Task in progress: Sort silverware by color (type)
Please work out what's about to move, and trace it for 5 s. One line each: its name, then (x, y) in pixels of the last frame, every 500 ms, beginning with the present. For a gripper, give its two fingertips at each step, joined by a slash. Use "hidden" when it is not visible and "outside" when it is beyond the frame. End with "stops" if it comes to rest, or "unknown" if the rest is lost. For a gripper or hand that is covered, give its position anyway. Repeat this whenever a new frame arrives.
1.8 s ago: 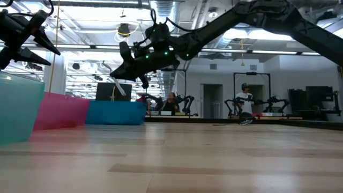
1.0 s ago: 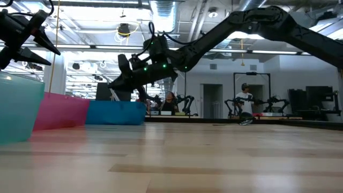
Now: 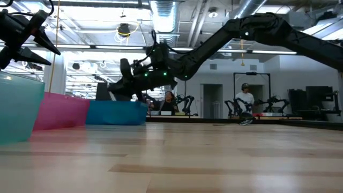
silver fork: (110, 93) (105, 73) (107, 73) (114, 81) (119, 87) (122, 95) (124, 100) (125, 101) stops
robot's right gripper: (107, 88)/(108, 88) (102, 62)/(103, 62) (99, 69)/(100, 70) (110, 77)/(111, 78) (115, 82)/(116, 82) (118, 87)/(119, 87) (118, 97)/(119, 97) (120, 100)/(120, 100) stops

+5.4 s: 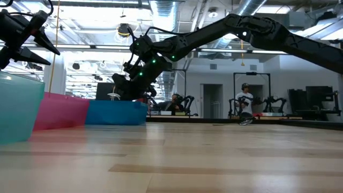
silver fork: (125, 103) (119, 100) hidden hidden hidden hidden hidden hidden hidden hidden hidden
robot's right gripper: (121, 102)/(122, 102) (116, 100)/(116, 100) (111, 111)/(111, 111) (112, 113)/(113, 113) (112, 114)/(114, 114) (111, 113)/(113, 113) (105, 112)/(113, 112) (118, 83)/(126, 84) (165, 75)/(169, 75) (172, 102)/(173, 102) (135, 88)/(137, 88)

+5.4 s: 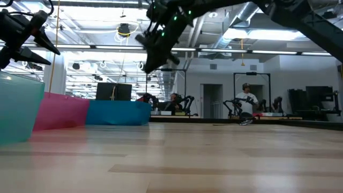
robot's left gripper: (52, 64)/(60, 56) (52, 64)/(60, 56) (52, 64)/(60, 56) (59, 56)/(60, 46) (51, 57)/(48, 46) (59, 62)/(63, 55) (58, 63)/(62, 55) (66, 52)/(70, 42) (73, 37)/(76, 27) (71, 39)/(75, 28) (71, 39)/(75, 30)
robot's right gripper: (144, 72)/(146, 73) (151, 53)/(153, 54) (151, 52)/(152, 53) (148, 50)/(149, 51) (150, 50)/(151, 51) (145, 24)/(147, 27) (155, 2)/(157, 5) (194, 25)/(195, 26) (218, 40)/(219, 41) (242, 81)/(242, 82) (244, 98)/(241, 98)

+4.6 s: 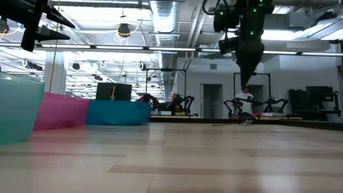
robot's left gripper: (71, 39)/(75, 29) (72, 39)/(76, 29) (70, 40)/(74, 31) (69, 41)/(74, 32) (68, 44)/(73, 35) (66, 47)/(72, 39) (66, 48)/(72, 39) (66, 48)/(72, 40) (65, 50)/(71, 41) stops
robot's right gripper: (244, 85)/(243, 85) (243, 100)/(239, 99) (236, 113)/(232, 111) (243, 122)/(238, 119) (243, 132)/(238, 130) (241, 129)/(239, 129) (239, 129)/(239, 129) (228, 121)/(228, 121) (228, 108)/(227, 108) (233, 111)/(228, 109) (237, 128)/(231, 126)

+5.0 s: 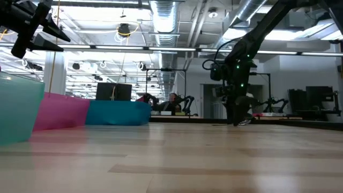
silver spoon: (233, 123) (238, 124) (239, 124) (207, 97) (168, 69) (119, 50) (70, 32) (24, 38) (14, 57) (23, 75) hidden
robot's right gripper: (237, 128)/(231, 126) (239, 129)/(238, 128) (233, 125)/(233, 125) (202, 97)/(202, 97) (160, 64)/(160, 64) (133, 30)/(133, 30) (73, 17)/(74, 17) (20, 12)/(21, 13) (16, 57)/(16, 57) (23, 74)/(24, 73) (30, 85)/(29, 80)

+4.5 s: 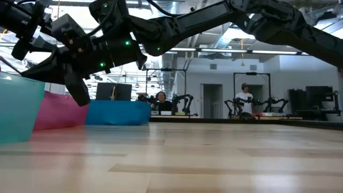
robot's left gripper: (65, 53)/(70, 44) (65, 53)/(70, 44) (66, 52)/(71, 43) (72, 38)/(75, 29) (72, 36)/(76, 26) (72, 24)/(73, 13) (65, 20)/(66, 10) (69, 29)/(71, 19) (84, 22)/(81, 10) (93, 43)/(89, 31) (93, 50)/(90, 40)
robot's right gripper: (23, 74)/(24, 73) (30, 85)/(29, 80) (38, 44)/(41, 40) outside outside outside outside outside outside/(277, 5) (273, 21)/(271, 26) (265, 46)/(265, 50)

